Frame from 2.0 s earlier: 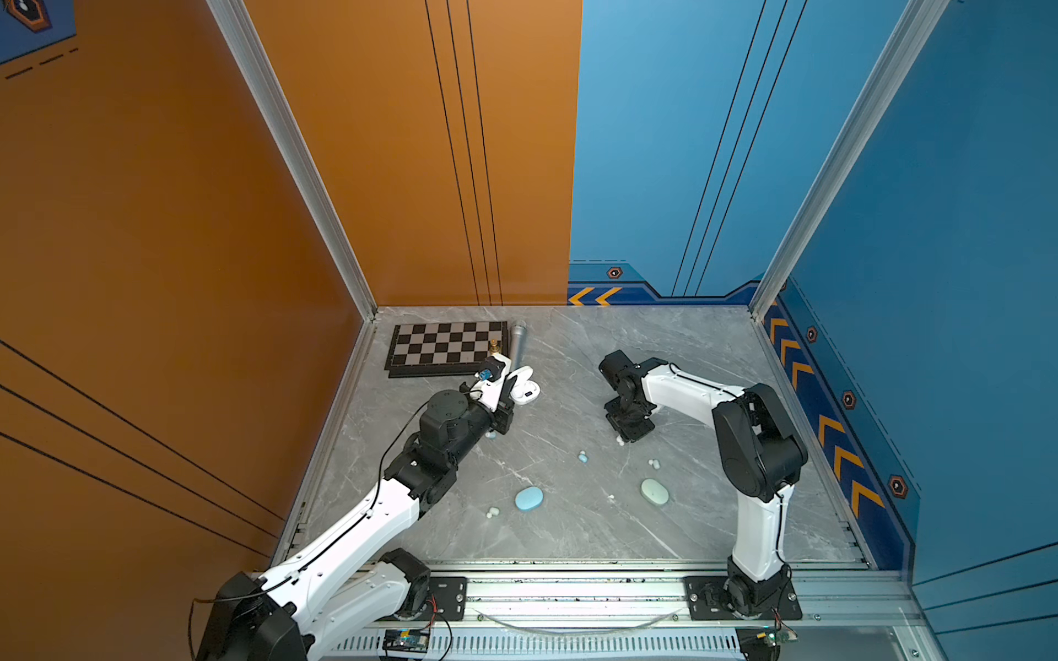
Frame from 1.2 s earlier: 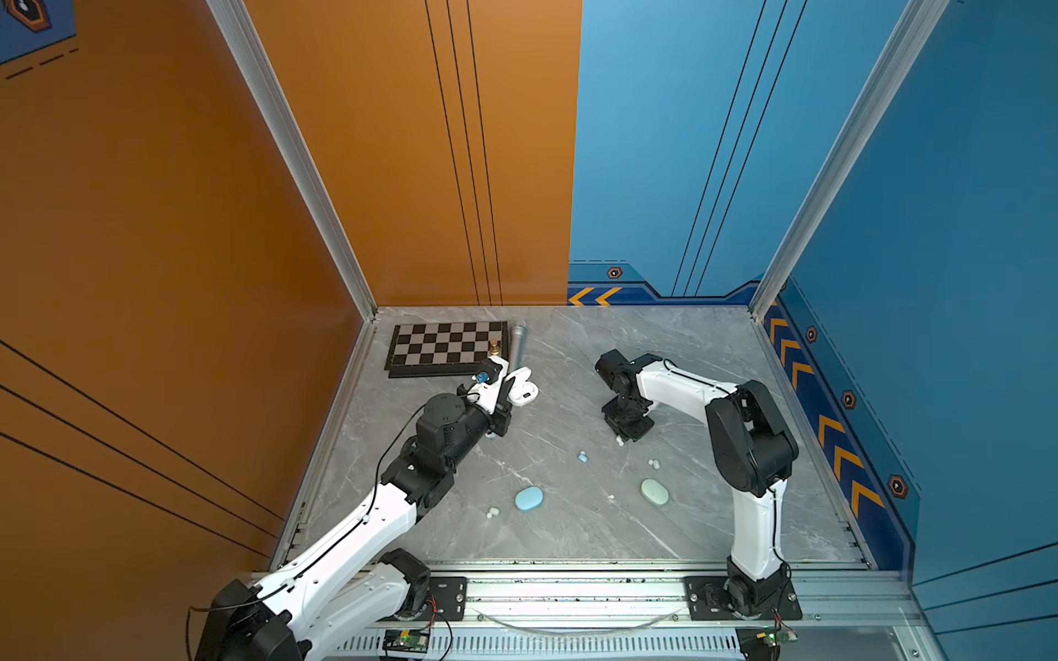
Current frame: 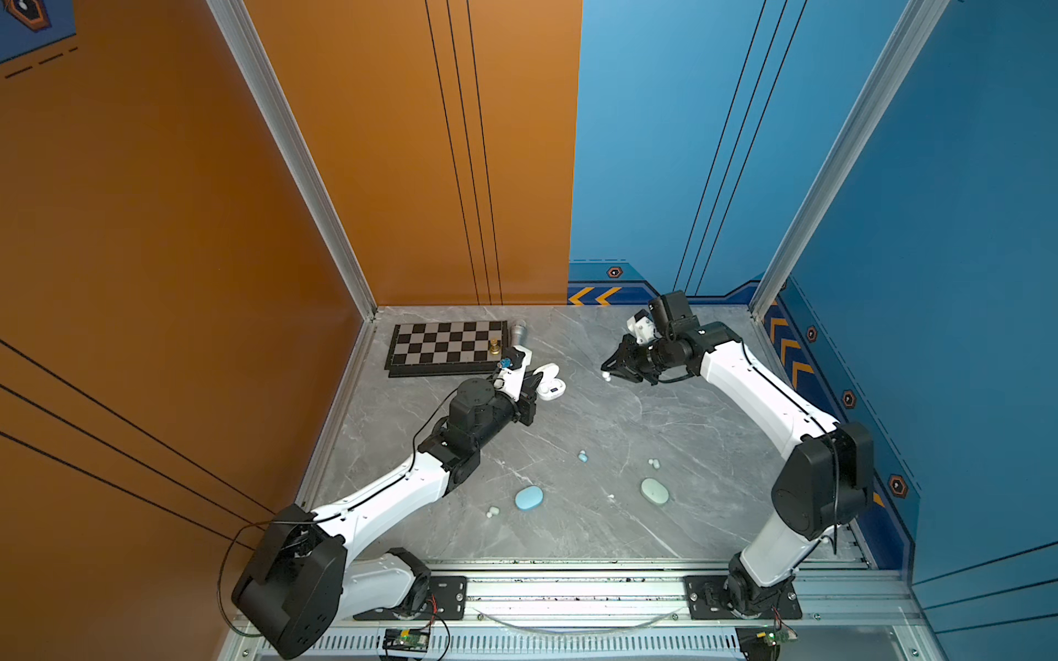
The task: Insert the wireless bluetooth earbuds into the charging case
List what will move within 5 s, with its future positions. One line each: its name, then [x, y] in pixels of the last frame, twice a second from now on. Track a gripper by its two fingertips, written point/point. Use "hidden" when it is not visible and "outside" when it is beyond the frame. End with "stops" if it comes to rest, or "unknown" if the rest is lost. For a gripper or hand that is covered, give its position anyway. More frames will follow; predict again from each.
white charging case: [549, 383] [567, 365] [571, 362] [576, 359] [577, 360] [578, 362] [579, 365] [579, 371] [588, 391] [600, 415] [599, 415]
white earbud: [607, 377] [597, 357] hidden hidden hidden hidden hidden [584, 380] [592, 398] [603, 421] [603, 421]
robot's left gripper: [539, 373]/[542, 375] [557, 355]/[560, 357] [566, 351]/[569, 353] [569, 348]/[572, 350] [570, 349]/[573, 351] [571, 349]/[574, 351] [571, 352]/[574, 354] [566, 354]/[568, 356] [587, 387]/[590, 389] [593, 407]/[596, 409] [591, 406]/[597, 410]
robot's right gripper: [603, 369]/[607, 371] [595, 349]/[597, 351] [574, 356]/[576, 358] [569, 362]/[571, 363] [569, 359]/[572, 360] [572, 357]/[574, 358] [571, 357]/[577, 360] [587, 337]/[593, 340] [651, 365]/[658, 374] [649, 391]/[656, 400] [647, 390]/[654, 400]

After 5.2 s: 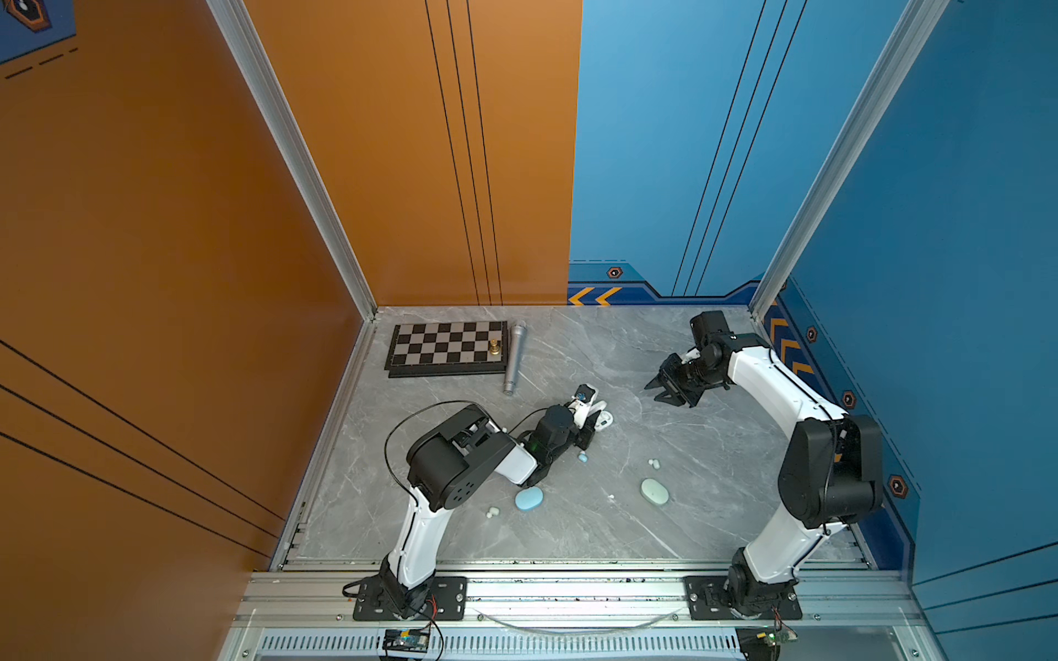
mint green charging case: [655, 491] [655, 491] [655, 491] [655, 491] [655, 491] [655, 491] [654, 492] [648, 496] [634, 470] [611, 396] [599, 361]
robot's left gripper: [588, 403]/[600, 411] [550, 383]/[585, 409] [496, 401]/[531, 432] [491, 411]/[523, 445] [494, 407]/[527, 440] [510, 407]/[540, 442] [508, 405]/[540, 440] [508, 406]/[540, 440] [507, 406]/[540, 439] [515, 377]/[553, 401] [558, 356]/[586, 374]
robot's right gripper: [647, 388]/[655, 398] [634, 381]/[660, 396] [588, 393]/[621, 401] [594, 411]/[626, 418] [597, 416]/[627, 420] [623, 482]/[660, 474] [631, 498]/[663, 483] [633, 504]/[655, 492] [630, 505]/[646, 498] [604, 396]/[617, 405] [589, 338]/[593, 353]

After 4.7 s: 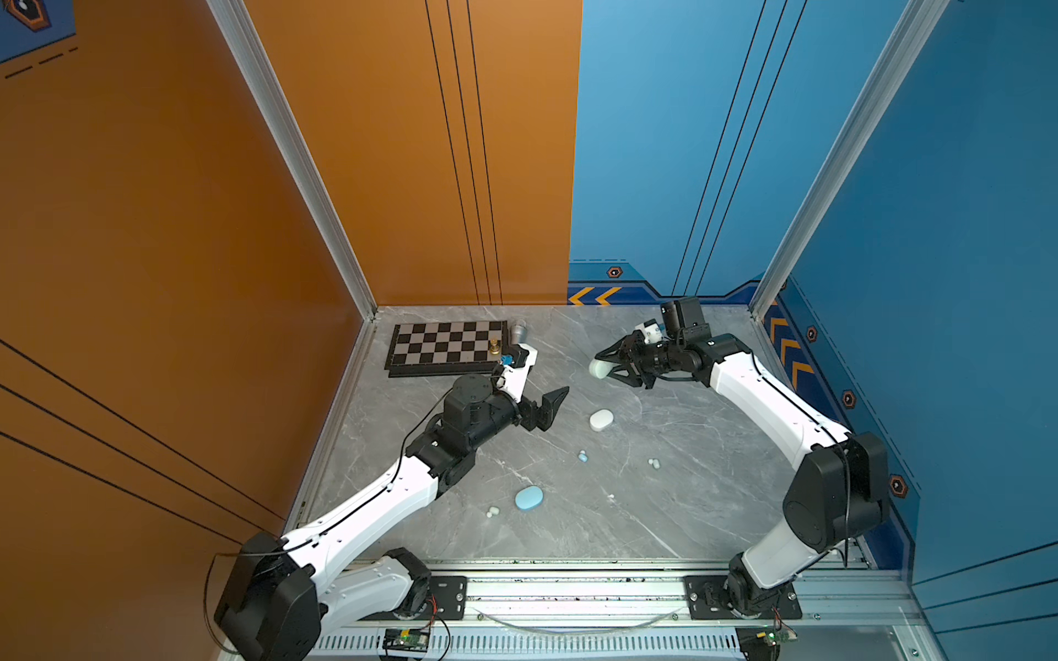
mint green charging case: [602, 367] [598, 358] [593, 349] [592, 347] [587, 355] [564, 401] [557, 427] [558, 434] [557, 432] [555, 430] [577, 425]
robot's left gripper: [532, 367]/[566, 389] [568, 351]/[595, 368] [586, 343]/[604, 353] [592, 347]/[601, 352] [584, 354]/[593, 359] [557, 402]/[564, 403] [551, 437]/[558, 435] [552, 439]/[558, 437] [552, 439]/[558, 437] [546, 434]/[557, 433] [534, 419]/[546, 441]
robot's right gripper: [598, 359]/[605, 372] [589, 337]/[592, 353] [595, 340]/[597, 356] [597, 339]/[599, 355] [623, 329]/[628, 346] [605, 426]/[616, 400] [593, 442]/[599, 411] [578, 446]/[582, 415] [557, 447]/[559, 425] [558, 441]/[559, 422] [578, 438]/[580, 420]

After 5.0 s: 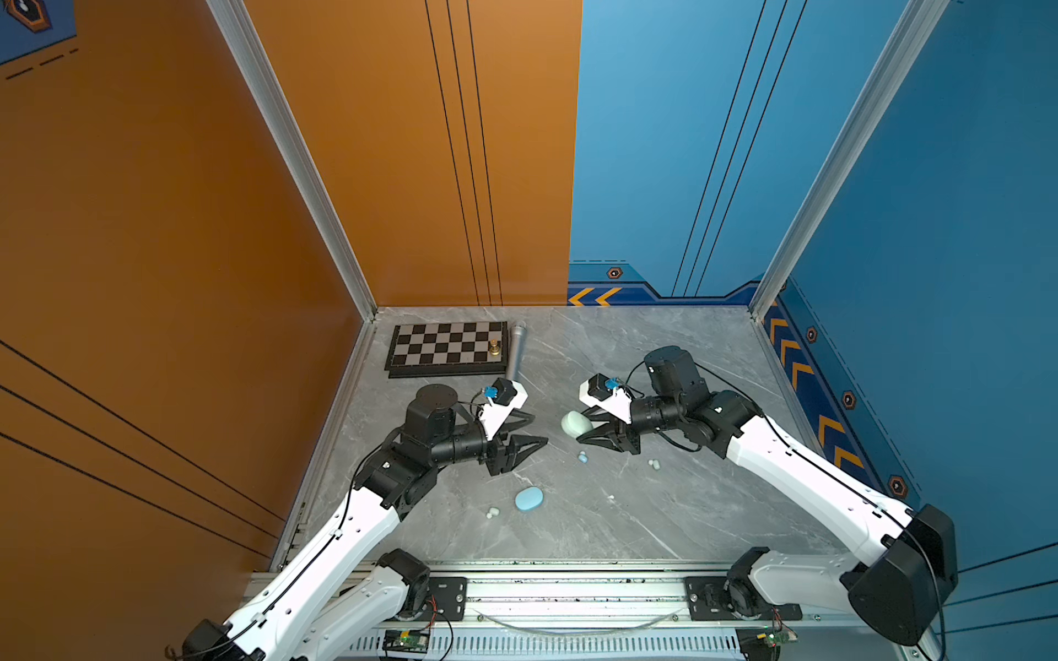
robot's left gripper: [534, 419]/[546, 441] [552, 427]/[560, 453] [561, 431]/[566, 457] [564, 436]/[567, 455] stops

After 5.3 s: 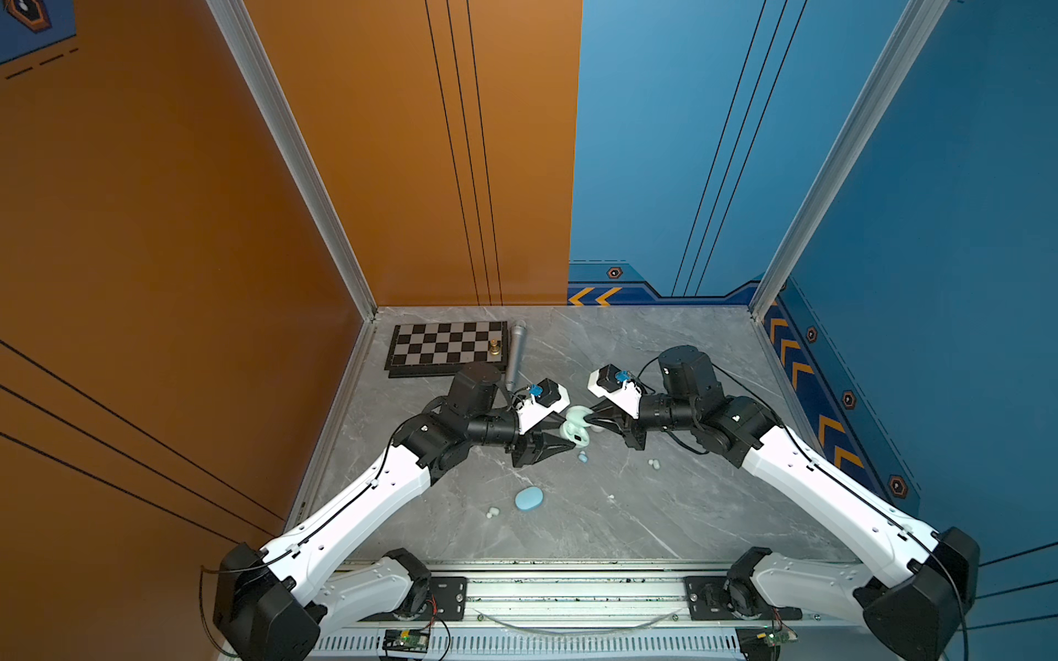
robot's left gripper: [567, 424]/[572, 444] [568, 392]/[576, 416] [578, 401]/[582, 415] [581, 407]/[582, 411] [570, 394]/[571, 397] [564, 390]/[566, 394] [559, 399]/[560, 402] stops
robot's right gripper: [585, 418]/[586, 415] [588, 416]/[589, 413] [589, 416]/[589, 412] [588, 417]/[589, 411] [610, 399]/[627, 380] [687, 391]/[700, 411] [650, 446]/[653, 472] [645, 445]/[647, 470] [658, 442]/[659, 466] [660, 430]/[665, 452] [627, 410]/[652, 413]

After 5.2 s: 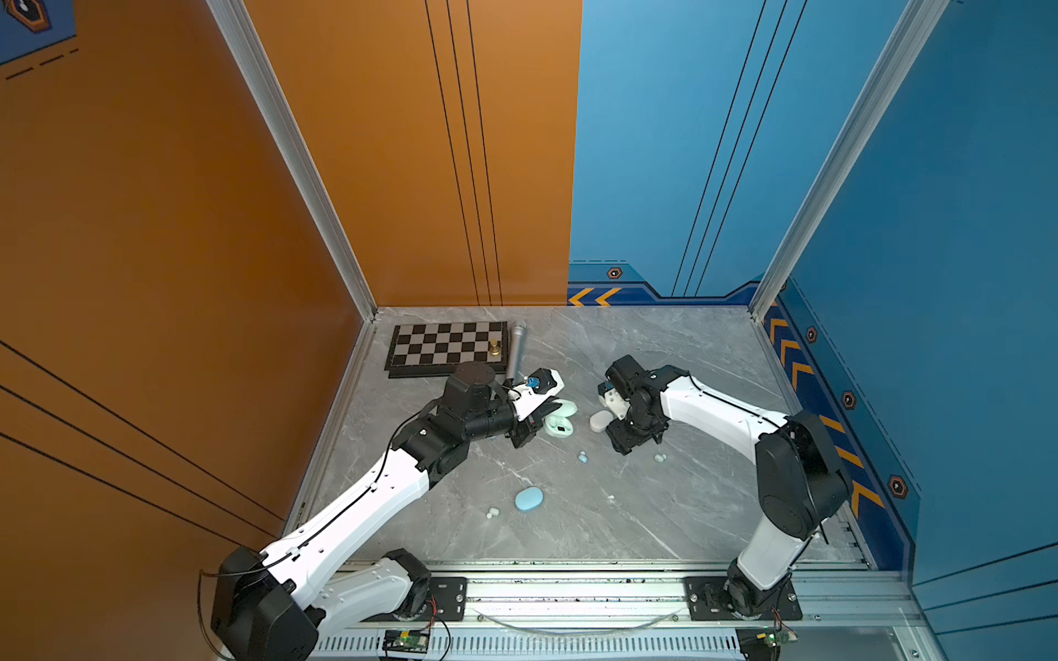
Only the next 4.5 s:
mint green charging case: [560, 418] [562, 413] [562, 413] [562, 413] [564, 410] [584, 387] [595, 375] [606, 364] [615, 356] [615, 357]
mint green earbud: [660, 456] [660, 456] hidden hidden hidden [636, 416] [633, 394] [629, 372] [626, 354] [623, 359]
robot's left gripper: [557, 400]/[559, 404] [559, 396]/[561, 399] [560, 396]/[562, 400] [560, 395]/[562, 399] [560, 393]/[562, 396] [578, 370]/[580, 373] [598, 347]/[600, 350] [608, 340]/[610, 343] stops
robot's right gripper: [617, 447]/[638, 435] [641, 464]/[652, 444] [650, 465]/[658, 450] [653, 466]/[658, 457] [654, 462]/[657, 459] [631, 411]/[634, 411] [632, 355]/[633, 356] [628, 350]/[630, 352] stops

